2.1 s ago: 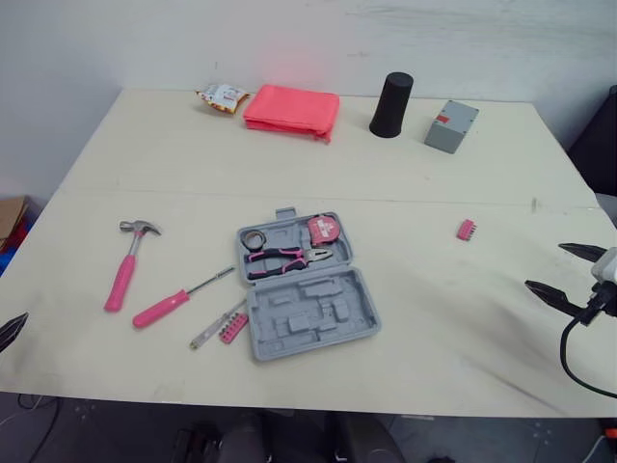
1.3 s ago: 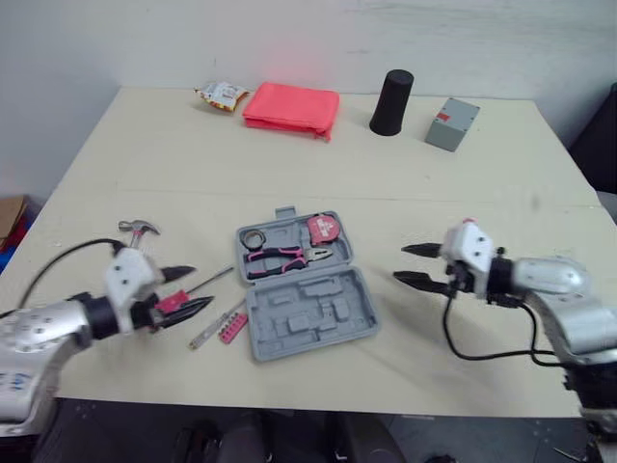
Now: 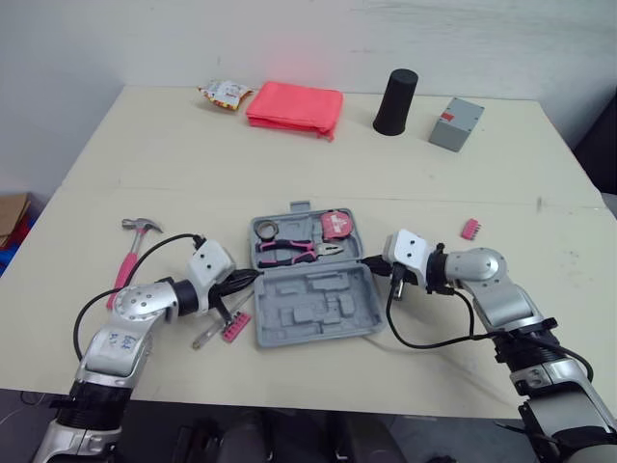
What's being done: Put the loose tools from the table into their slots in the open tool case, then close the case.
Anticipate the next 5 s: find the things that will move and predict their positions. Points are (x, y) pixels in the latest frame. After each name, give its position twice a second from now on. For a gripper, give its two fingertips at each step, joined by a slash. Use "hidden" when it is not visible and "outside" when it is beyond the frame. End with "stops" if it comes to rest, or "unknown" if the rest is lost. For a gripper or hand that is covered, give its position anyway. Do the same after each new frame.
grey tool case: (314, 279) (343, 285) (344, 294) (345, 303) (342, 305) (343, 307) (343, 306) (351, 308) stops
clear tester screwdriver: (223, 321) (233, 318) (230, 319) (227, 320) (222, 324) (222, 325) (224, 323) (231, 320) (234, 311) (253, 298) (313, 294)
pink-handled hammer: (131, 261) (143, 257) (138, 259) (134, 261) (128, 265) (126, 266) (128, 265) (138, 261) (146, 259) (142, 260) (141, 261)
pink bit holder: (235, 326) (243, 324) (241, 325) (239, 327) (235, 329) (233, 332) (235, 330) (244, 327) (253, 324) stops
pink bit holder: (470, 230) (484, 234) (479, 233) (474, 231) (468, 229) (471, 229) (470, 229) (480, 233) (485, 237) stops
left gripper: (260, 271)/(263, 273) (291, 270)/(294, 272) (198, 261)/(216, 275) (105, 253)/(138, 278) (28, 285)/(49, 311) (152, 282)/(181, 321) (193, 311)/(221, 345) (208, 307)/(230, 337) (226, 306)/(236, 322) (254, 298)/(257, 305) (319, 292)/(322, 300)
right gripper: (361, 259)/(358, 261) (392, 274)/(389, 275) (472, 277)/(455, 296) (551, 281)/(520, 317) (587, 287)/(553, 325) (473, 233)/(449, 286) (432, 239)/(417, 301) (429, 235)/(413, 297) (431, 243)/(414, 304) (446, 264)/(430, 326) (466, 291)/(452, 353)

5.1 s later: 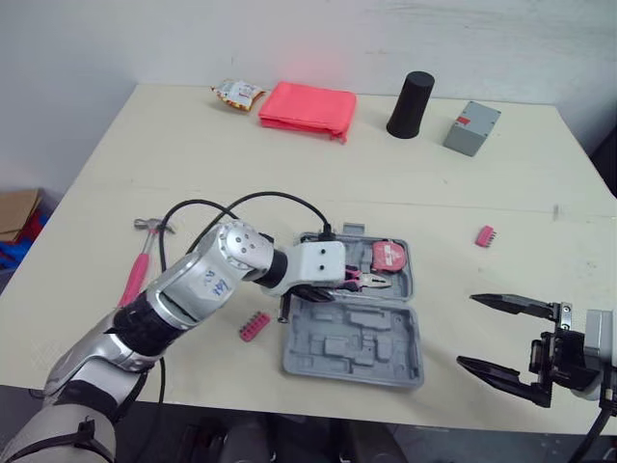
clear tester screwdriver: (325, 293) (342, 309) (343, 307) (344, 306) (346, 306) (345, 306) (346, 308) (344, 310) (341, 311) (338, 310) (336, 307)
pink-handled hammer: (141, 261) (145, 259) (146, 259) (147, 259) (150, 257) (149, 258) (153, 259) (148, 261) (140, 264) stops
left gripper: (333, 290)/(335, 299) (335, 305)/(337, 313) (343, 294)/(345, 304) (351, 283)/(352, 296) (353, 286)/(355, 293) (352, 298)/(353, 303) (354, 302)/(355, 307) (284, 265)/(292, 286) outside outside (94, 262)/(136, 267)
right gripper: (469, 296)/(457, 359) (470, 296)/(455, 358) (468, 295)/(451, 355) (466, 293)/(448, 353) (466, 292)/(448, 351) (471, 285)/(452, 343) (470, 275)/(450, 333) (523, 273)/(495, 327) (594, 292)/(566, 338) (561, 271)/(532, 315) (459, 244)/(433, 305)

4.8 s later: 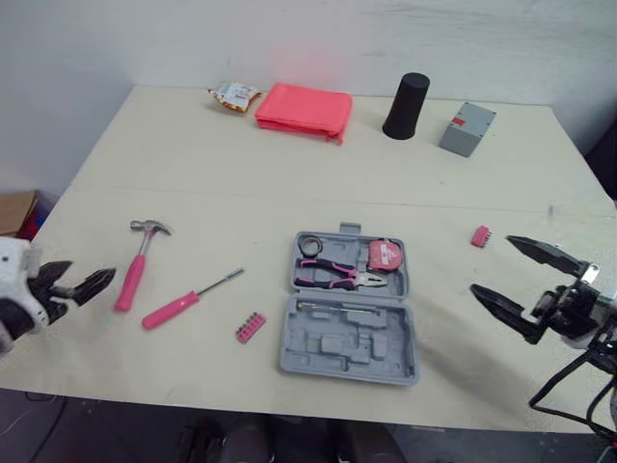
pink-handled hammer: (138, 263) (137, 263) (155, 245) (187, 203) (344, 304) (353, 326) (353, 325) (354, 324) (355, 324) stops
left gripper: (73, 261)/(116, 268) (115, 265)/(148, 266) (144, 251)/(163, 252) (176, 207)/(191, 219) (329, 295)/(328, 315) (342, 320)/(343, 333) (346, 312)/(347, 340) (354, 300)/(355, 333) (362, 295)/(364, 307) (356, 317)/(358, 322) (354, 312)/(353, 322)
right gripper: (506, 237)/(470, 286) (429, 254)/(411, 321) (424, 267)/(408, 334) (431, 274)/(415, 340) (481, 297)/(461, 356) (465, 291)/(438, 348) (463, 299)/(437, 354) (462, 307)/(437, 361) (465, 320)/(441, 375) (463, 328)/(439, 384) (473, 320)/(444, 371)

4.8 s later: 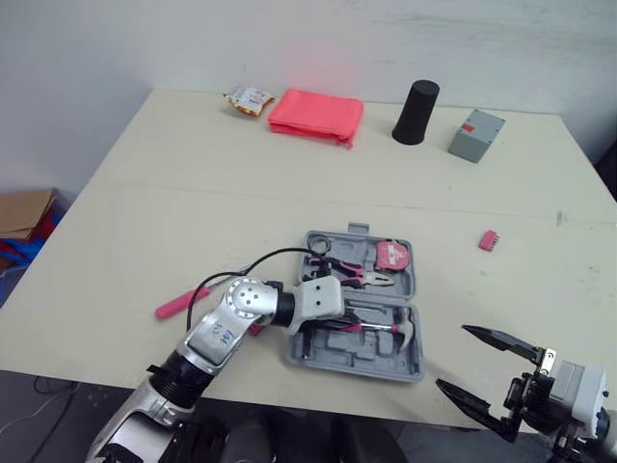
pink bit holder: (260, 321) (259, 325) (257, 330) (249, 336) (249, 333) (255, 333) (255, 331) (258, 324) (253, 314) (250, 322) (295, 335)
left gripper: (359, 319)/(361, 324) (346, 302)/(342, 320) (291, 278)/(292, 306) (108, 244)/(144, 272) (109, 284)/(147, 313) (217, 313)/(249, 347) (236, 319)/(263, 344) (246, 316)/(262, 331) (245, 311)/(255, 323) (240, 317)/(248, 333) (289, 322)/(290, 342)
right gripper: (461, 326)/(436, 380) (491, 310)/(456, 358) (535, 307)/(498, 348) (608, 337)/(588, 371) (546, 294)/(505, 336) (432, 286)/(417, 348) (435, 294)/(419, 354) (444, 298)/(426, 357) (445, 296)/(425, 353) (442, 294)/(420, 351) (440, 310)/(419, 369)

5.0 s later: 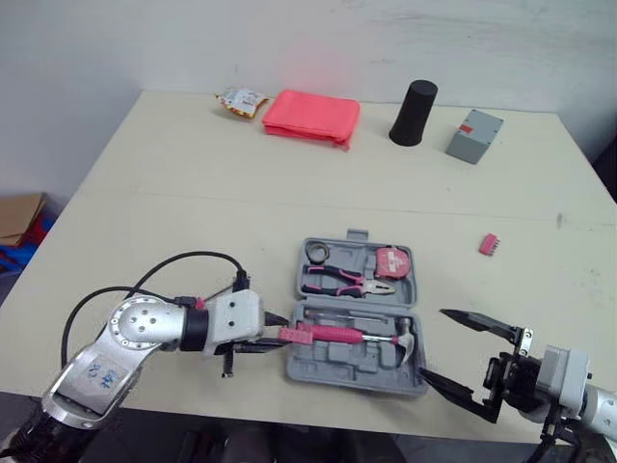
pink bit holder: (295, 335) (304, 342) (312, 344) stops
left gripper: (289, 322)/(290, 342) (299, 332)/(300, 350) (305, 336)/(306, 353) (306, 338)/(307, 351) (306, 340)/(305, 348) (308, 338)/(307, 343) (311, 331)/(310, 336) (311, 331)/(310, 335) (287, 302)/(290, 314) (141, 242)/(170, 267) (92, 223)/(131, 249)
right gripper: (440, 310)/(419, 369) (445, 320)/(424, 382) (442, 317)/(421, 380) (442, 314)/(421, 375) (442, 311)/(421, 370) (443, 312)/(423, 370) (447, 317)/(425, 377) (449, 315)/(426, 373) (506, 312)/(472, 359) outside (615, 333)/(563, 344)

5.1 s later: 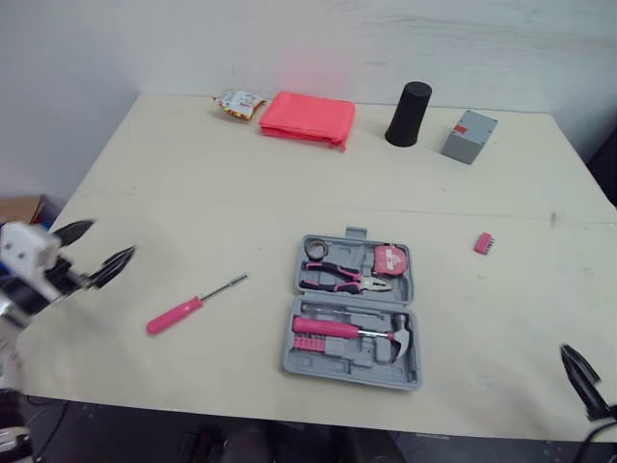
grey tool case: (354, 313) (349, 309) (345, 307) (342, 306) (341, 306) (340, 306) (340, 306) (340, 306) (340, 306) stops
clear tester screwdriver: (341, 312) (335, 308) (332, 307) (329, 306) (329, 307) (328, 307) (328, 306) (328, 306) (327, 307) (324, 306) (323, 304)
pink-handled hammer: (354, 333) (349, 329) (345, 327) (342, 326) (341, 326) (340, 326) (340, 326) (340, 327) (340, 327) (336, 326) (335, 325)
pink bit holder: (308, 342) (304, 340) (301, 340) (298, 339) (297, 339) (296, 340) (296, 340) (296, 340) (295, 340) (292, 339) (289, 336)
pink bit holder: (484, 243) (479, 236) (476, 234) (472, 231) (474, 230) (459, 249) (395, 305) (365, 337) (359, 343) (348, 343) (342, 343)
left gripper: (95, 220)/(135, 246) (268, 204)/(286, 253) (286, 213)/(301, 265) (303, 223)/(315, 278) (310, 227)/(321, 283) (309, 235)/(317, 292) (290, 274)/(288, 334) (276, 294)/(272, 356) (273, 299)/(274, 361) (274, 298)/(277, 360) (273, 296)/(276, 356)
right gripper: (615, 333)/(563, 344) (523, 247)/(476, 249) (506, 240)/(469, 242) (488, 232)/(463, 234) (482, 232)/(465, 234) (469, 250)/(453, 255) (401, 297)/(394, 314) (368, 326)/(364, 347) (362, 333)/(358, 352) (351, 332)/(347, 352) (348, 318)/(342, 350)

